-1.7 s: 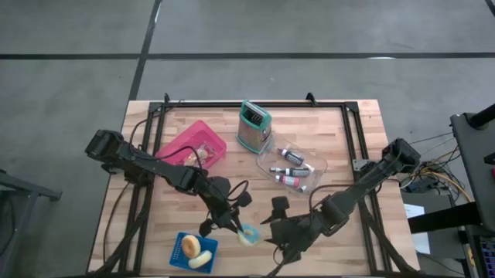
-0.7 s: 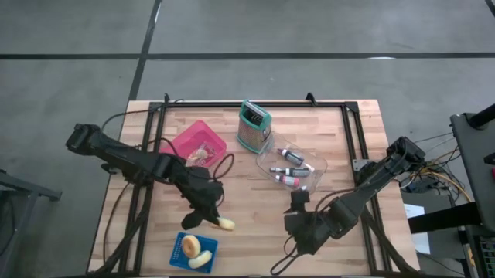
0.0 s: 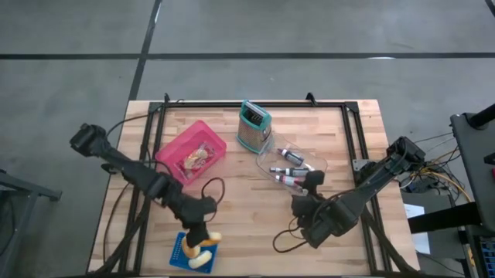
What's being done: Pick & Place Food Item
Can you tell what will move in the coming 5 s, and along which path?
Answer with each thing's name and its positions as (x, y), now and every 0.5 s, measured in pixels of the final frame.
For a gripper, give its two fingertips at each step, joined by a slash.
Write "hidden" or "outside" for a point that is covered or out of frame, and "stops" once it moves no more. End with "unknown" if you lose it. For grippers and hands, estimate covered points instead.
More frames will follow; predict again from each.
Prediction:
blue-frosted donut: (210, 239) (195, 245) (192, 247) (191, 248) (191, 249) (197, 243) (203, 237) (210, 231) stops
blue plastic basket: (193, 253) (193, 253) (193, 254) (193, 256) (193, 257) (199, 251) (204, 245) (210, 239) stops
orange donut: (190, 246) (188, 251) (186, 254) (186, 255) (185, 257) (191, 251) (198, 244) (204, 238) stops
pale yellow donut: (200, 259) (200, 259) (200, 261) (199, 262) (198, 264) (205, 257) (211, 251) (218, 244) stops
robot's left gripper: (209, 236)/(209, 237) (191, 256)/(192, 257) (183, 249)/(184, 251) (185, 257)/(186, 259) (181, 256)/(181, 257) (181, 256)/(181, 257) (190, 248)/(190, 250) (203, 234)/(204, 236) stops

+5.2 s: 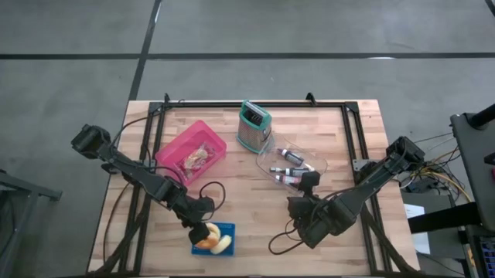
robot's left gripper: (201, 230)/(206, 239) (201, 229)/(206, 240) (201, 228)/(205, 238) (212, 210)/(216, 220) (222, 188)/(226, 200) (221, 161)/(228, 177) (221, 160)/(228, 176) (223, 162)/(229, 179) (223, 162)/(229, 179) (225, 167)/(229, 177) (237, 182)/(237, 183)
robot's right gripper: (287, 197)/(290, 184) (287, 197)/(289, 184) (287, 197)/(289, 184) (286, 198)/(288, 185) (285, 198)/(288, 185) (285, 199)/(288, 185) (285, 198)/(287, 186) (285, 199)/(287, 186) (280, 201)/(283, 188) (273, 200)/(278, 187) (271, 189)/(275, 181)

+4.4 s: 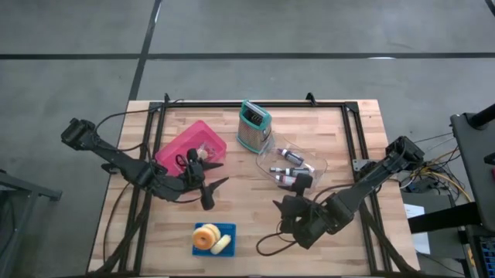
robot's left gripper: (224, 164)/(229, 178) (235, 184)/(235, 185) (235, 178)/(235, 178) (212, 173)/(212, 173) (204, 168)/(204, 168) (205, 168)/(205, 168) (206, 163)/(206, 163) (200, 162)/(200, 162) stops
robot's right gripper: (274, 200)/(278, 187) (271, 194)/(276, 185) (276, 182)/(276, 182) (293, 189)/(293, 189) (313, 179)/(313, 179) (300, 179)/(300, 179) (294, 167)/(294, 167) (296, 164)/(296, 164) (307, 157)/(307, 157) (315, 154)/(315, 154) (315, 155)/(315, 155)

